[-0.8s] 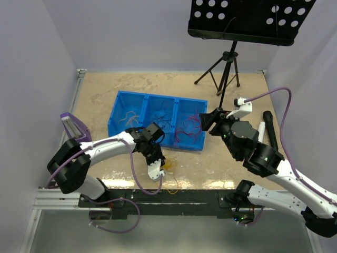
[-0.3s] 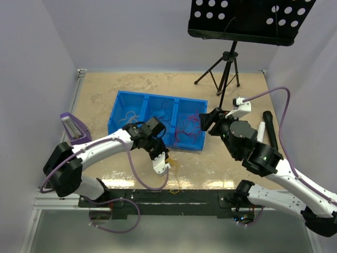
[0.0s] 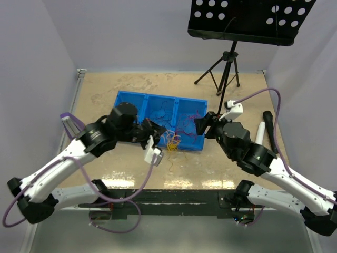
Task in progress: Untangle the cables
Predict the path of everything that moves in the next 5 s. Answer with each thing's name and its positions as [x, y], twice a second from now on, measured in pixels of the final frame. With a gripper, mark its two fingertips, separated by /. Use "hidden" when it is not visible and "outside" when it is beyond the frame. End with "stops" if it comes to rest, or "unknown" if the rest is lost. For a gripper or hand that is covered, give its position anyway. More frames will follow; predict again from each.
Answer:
pale orange cable: [170, 138] [162, 134] [159, 123] [142, 112] [128, 101] [126, 96] [133, 103] [131, 109] [130, 115] [127, 119] [126, 120]
yellow cable: [173, 147] [161, 157] [157, 157] stops
robot's left gripper: [167, 130]/[167, 130] [156, 117]/[156, 117] [150, 104]/[150, 104] [122, 70]/[122, 70] [96, 69]/[96, 69] [94, 57]/[94, 57] [111, 85]/[111, 85] [113, 102]/[113, 102] [117, 106]/[122, 110] [118, 89]/[133, 102] [118, 95]/[133, 110]
robot's right gripper: [195, 119]/[208, 119] [179, 133]/[190, 129] [164, 144]/[174, 137] [166, 148]/[177, 142] [173, 146]/[184, 141] [173, 146]/[184, 142] [174, 145]/[185, 141] [174, 145]/[185, 141] [174, 146]/[185, 142] [163, 158]/[175, 153] [159, 158]/[164, 155]

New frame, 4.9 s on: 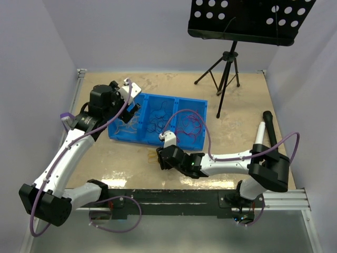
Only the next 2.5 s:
yellow cable: [156, 157] [151, 143] [145, 130] [140, 121] [130, 122] [128, 125]
robot's left gripper: [118, 95]/[133, 110] [116, 90]/[133, 104] [106, 86]/[125, 98] [76, 69]/[101, 73] [74, 70]/[99, 72] [84, 79]/[107, 83]
robot's right gripper: [159, 160]/[165, 156] [158, 160]/[163, 157] [154, 135]/[154, 135] [149, 118]/[149, 118] [128, 98]/[128, 98] [134, 101]/[148, 96]

